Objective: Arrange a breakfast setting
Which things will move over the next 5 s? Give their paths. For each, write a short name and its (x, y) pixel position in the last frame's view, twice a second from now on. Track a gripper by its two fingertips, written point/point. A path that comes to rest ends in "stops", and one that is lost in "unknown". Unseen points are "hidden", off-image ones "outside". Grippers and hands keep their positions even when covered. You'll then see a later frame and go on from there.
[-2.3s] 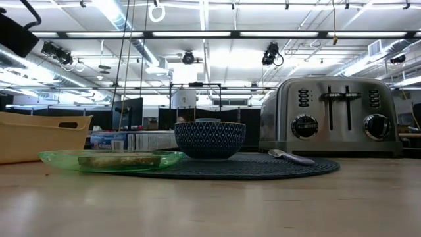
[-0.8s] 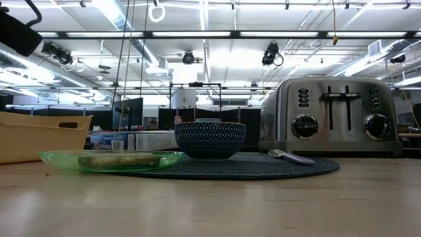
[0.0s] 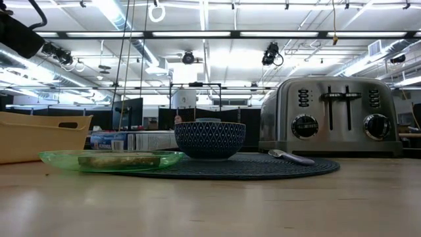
red-yellow apple: hidden hidden hidden (1, 124) (3, 120) (21, 95) (68, 72) (125, 90) (155, 120) (166, 132) (170, 134)
robot's left gripper: outside outside outside outside outside outside (62, 42)/(62, 41) (116, 69)/(116, 68) (147, 100)/(147, 100) (160, 117)/(161, 117) (163, 117)/(165, 116)

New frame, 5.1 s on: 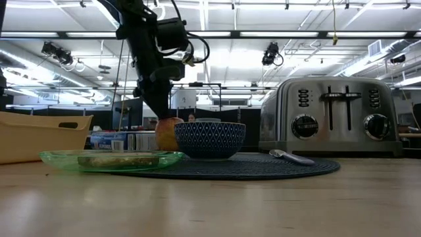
robot's left gripper: (163, 117)/(166, 116) (163, 111)/(166, 110) (160, 85)/(163, 83) (164, 39)/(165, 32) (166, 5)/outside outside outside outside outside stops

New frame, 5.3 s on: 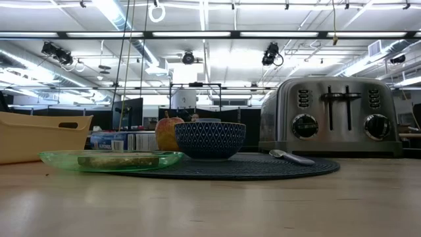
pink translucent cup of drink: hidden hidden (305, 51) (280, 64) (256, 93) (245, 114) (245, 120) stops
robot's left gripper: outside outside outside outside outside (115, 6)/(115, 6) (115, 7)/(115, 7) (114, 5)/(114, 5) (114, 5)/(114, 5) (113, 1)/outside outside
robot's right gripper: outside outside (340, 9)/(339, 10) (290, 34)/(290, 34) (256, 72)/(255, 72) (252, 94)/(251, 94) (253, 100)/(253, 100) (253, 100)/(250, 100) (249, 91)/(244, 91) (231, 52)/(229, 55) (202, 1)/(202, 1)

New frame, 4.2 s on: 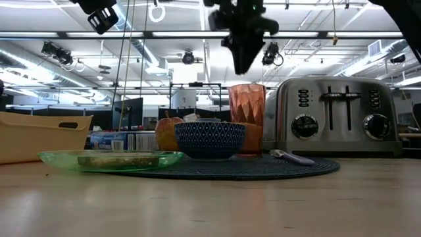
robot's left gripper: (114, 3)/(114, 3) outside outside outside outside outside outside outside outside (102, 18)/(101, 17) (111, 47)/(110, 46)
robot's right gripper: (243, 76)/(238, 77) (220, 39)/(219, 42) outside outside outside outside outside (299, 0)/(298, 1) (316, 0)/(316, 1) outside (336, 22)/(335, 23)

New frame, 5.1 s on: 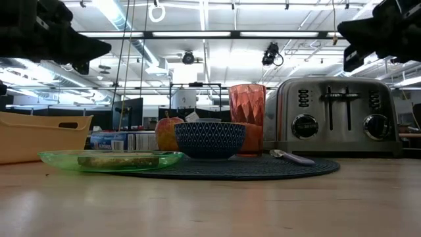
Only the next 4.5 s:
robot's left gripper: (111, 48)/(111, 47) (109, 47)/(107, 47) (110, 64)/(109, 64) (110, 64)/(109, 63) (108, 57)/(107, 56) (108, 58)/(107, 58) (108, 50)/(107, 49) stops
robot's right gripper: (336, 27)/(335, 28) (335, 39)/(334, 40) (334, 60)/(334, 60) (330, 65)/(329, 66) (333, 65)/(332, 65) stops

